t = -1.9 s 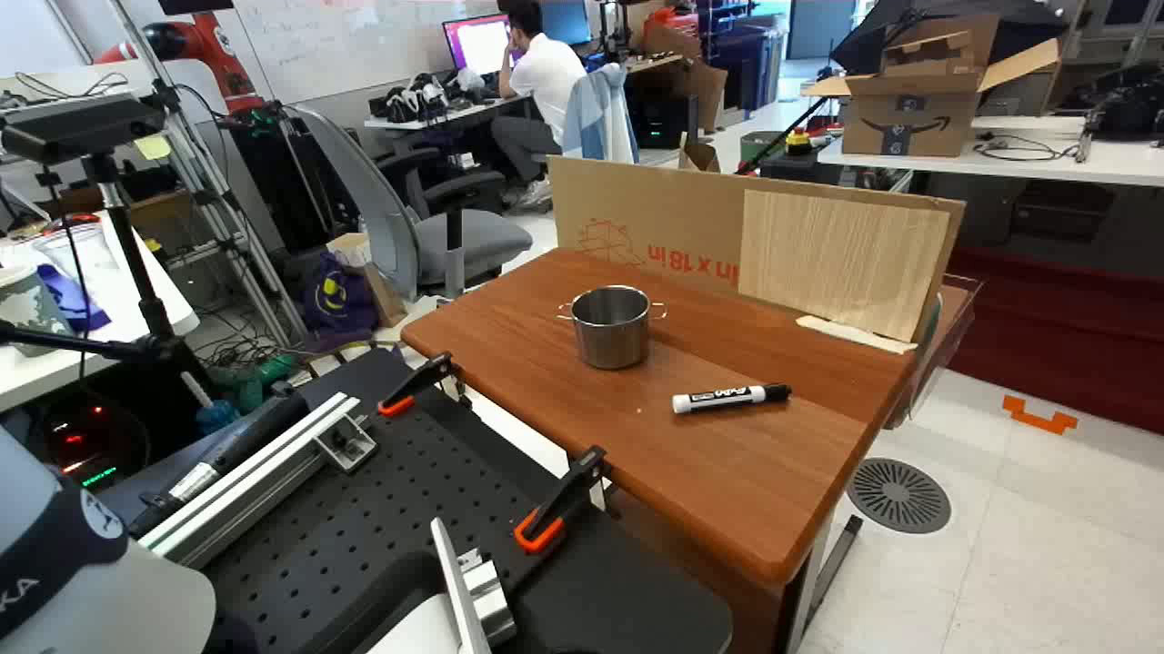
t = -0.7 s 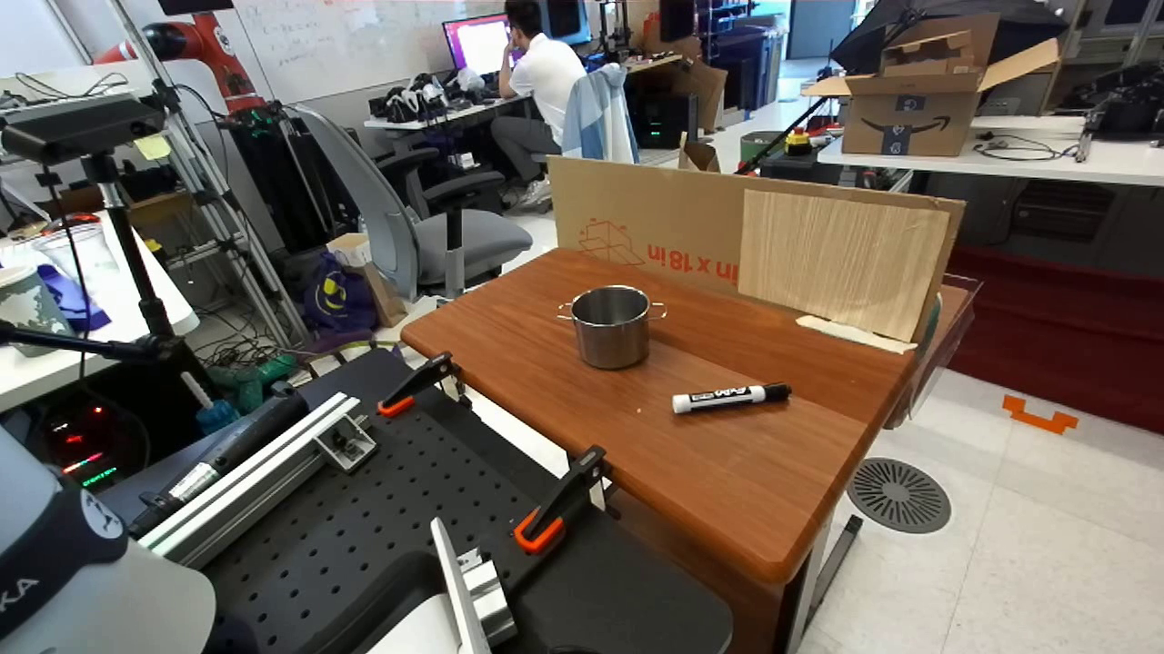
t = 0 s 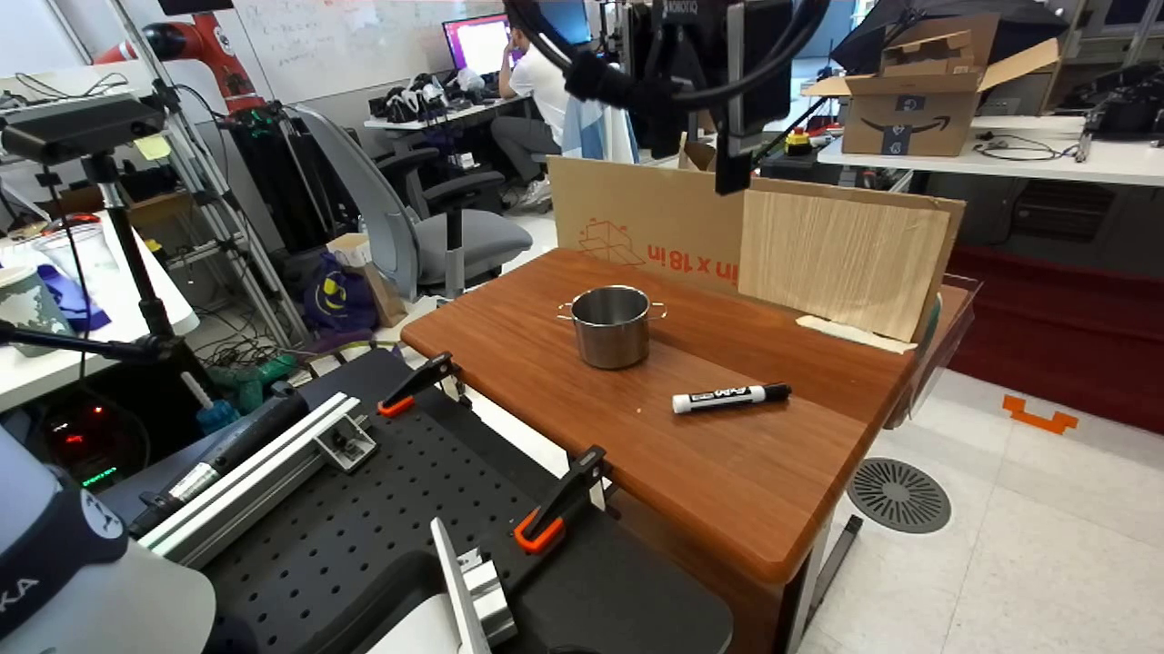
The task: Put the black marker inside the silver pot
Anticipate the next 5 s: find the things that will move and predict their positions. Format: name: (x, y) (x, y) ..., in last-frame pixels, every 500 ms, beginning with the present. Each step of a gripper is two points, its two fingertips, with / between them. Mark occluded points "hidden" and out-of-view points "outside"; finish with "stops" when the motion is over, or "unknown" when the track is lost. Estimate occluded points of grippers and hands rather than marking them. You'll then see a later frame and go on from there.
black Expo marker: (731, 398) (731, 398) (731, 398) (731, 398) (731, 398) (731, 397) (729, 387) (728, 348) (730, 260) (725, 221) (720, 219)
gripper: (734, 188)/(669, 158) (740, 276)/(698, 230) (758, 342)/(725, 286) (783, 382)/(751, 326) (783, 407)/(754, 352) (772, 415)/(747, 369) (774, 394)/(764, 377) (771, 354)/(764, 345) (780, 246)/(771, 240) (772, 205)/(763, 202) (763, 195)/(753, 194)

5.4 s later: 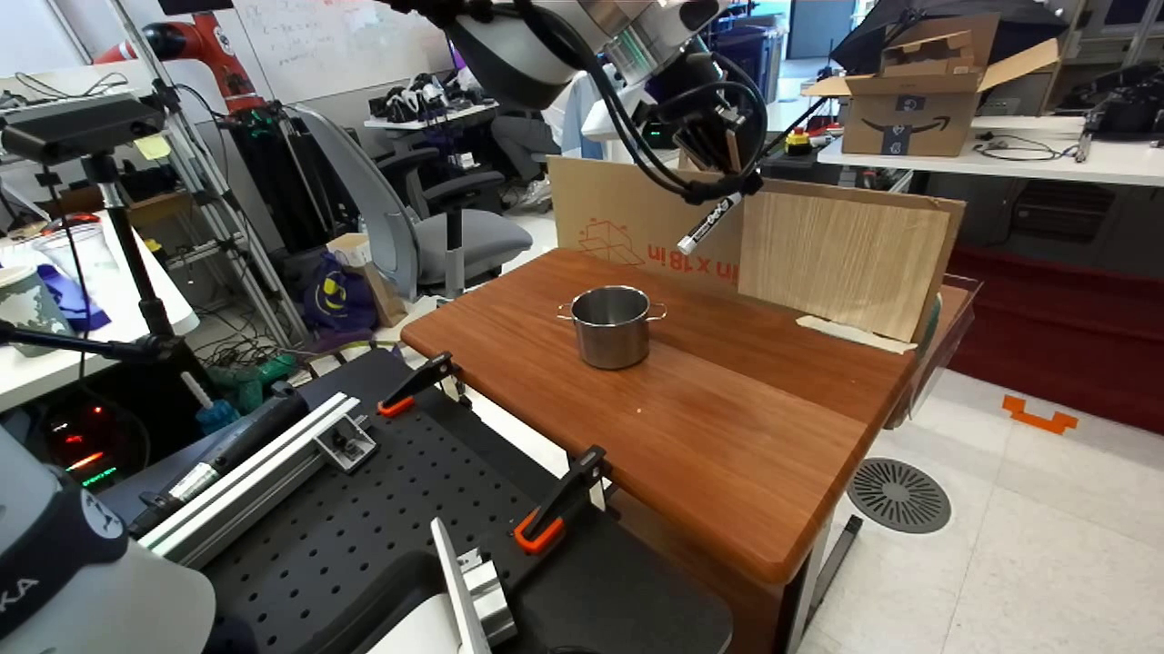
black Expo marker: (717, 216) (698, 219) (679, 222) (653, 222) (641, 235) (630, 250) (624, 260) (619, 270) (617, 282) (617, 296) (617, 309)
gripper: (758, 187)/(748, 186) (740, 188)/(731, 187) (712, 195)/(703, 193) (683, 195)/(675, 194) (666, 201)/(658, 200) (660, 221)/(651, 219) (662, 230)/(654, 228) (653, 236)/(645, 235) (651, 251)/(643, 249) (654, 269)/(646, 266) (662, 271)/(635, 263)

